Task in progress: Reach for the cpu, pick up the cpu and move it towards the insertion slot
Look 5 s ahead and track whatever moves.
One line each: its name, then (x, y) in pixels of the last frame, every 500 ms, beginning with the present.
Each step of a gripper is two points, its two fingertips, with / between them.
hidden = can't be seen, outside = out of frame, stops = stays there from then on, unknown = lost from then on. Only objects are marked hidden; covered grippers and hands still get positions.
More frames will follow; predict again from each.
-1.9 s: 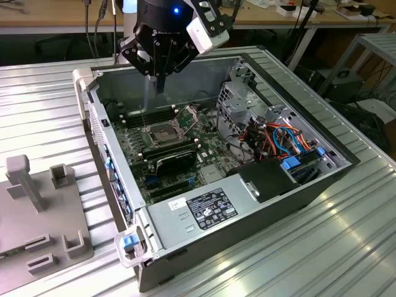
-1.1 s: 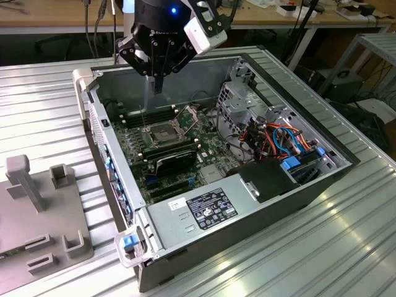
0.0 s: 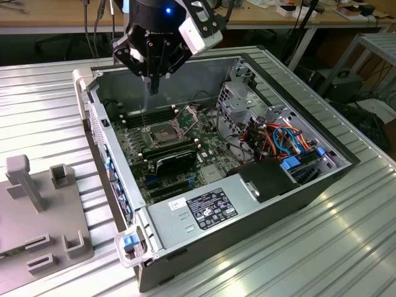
black robot gripper: (152, 94)/(156, 93) (151, 94)/(155, 94) (150, 95)/(153, 94) (148, 95)/(152, 94) (147, 95)/(151, 95) (146, 95)/(149, 95) (145, 96)/(148, 95) (143, 96)/(147, 95) (142, 96)/(146, 95) stops

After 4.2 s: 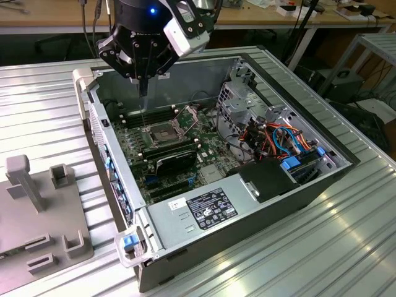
black robot gripper: (142, 96)/(145, 95) (140, 96)/(144, 96) (139, 97)/(142, 96) (137, 97)/(140, 96) (135, 97)/(139, 97) (134, 98)/(138, 97) (132, 98)/(137, 97) (131, 98)/(136, 97) (130, 98)/(134, 97) (127, 99)/(131, 98) (124, 99)/(128, 99)

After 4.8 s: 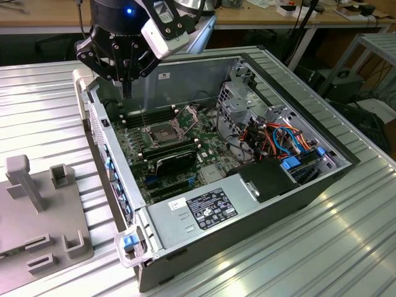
black robot gripper: (125, 99)/(129, 98) (122, 100)/(127, 99) (119, 100)/(124, 99) (117, 101)/(121, 100) (114, 101)/(119, 100) (112, 101)/(117, 101) (110, 102)/(115, 101) (108, 102)/(113, 101) (107, 102)/(112, 102) (106, 103)/(110, 102) (104, 103)/(108, 103)

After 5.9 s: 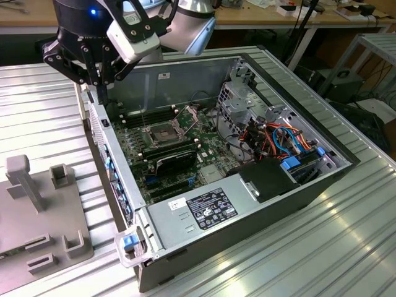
black robot gripper: (101, 104)/(106, 103) (100, 104)/(104, 103) (98, 105)/(102, 103) (96, 105)/(100, 104) (94, 105)/(98, 104) (92, 106)/(97, 105) (91, 106)/(96, 105) (91, 106)/(95, 105) (90, 106)/(95, 105) (87, 107)/(92, 106) (84, 108)/(89, 106)

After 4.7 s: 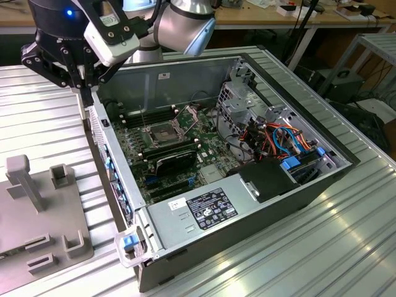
black robot gripper: (86, 107)/(91, 106) (83, 108)/(87, 107) (80, 108)/(85, 107) (77, 109)/(82, 108) (73, 110)/(78, 108) (69, 110)/(75, 109) (66, 111)/(71, 110) (63, 111)/(69, 110) (60, 112)/(65, 111) (56, 113)/(62, 112) (54, 114)/(59, 113)

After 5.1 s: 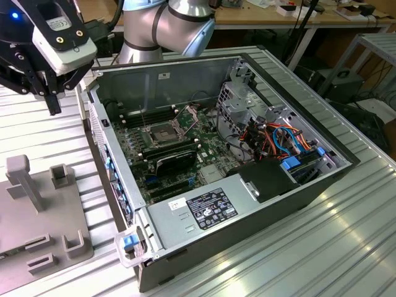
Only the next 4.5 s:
black robot gripper: (53, 114)/(59, 113) (52, 117)/(58, 115) (51, 119)/(56, 117) (49, 121)/(55, 119) (48, 122)/(54, 120) (45, 122)/(51, 121) (41, 123)/(47, 122) (39, 123)/(45, 122) (37, 124)/(43, 122) (35, 124)/(41, 122)

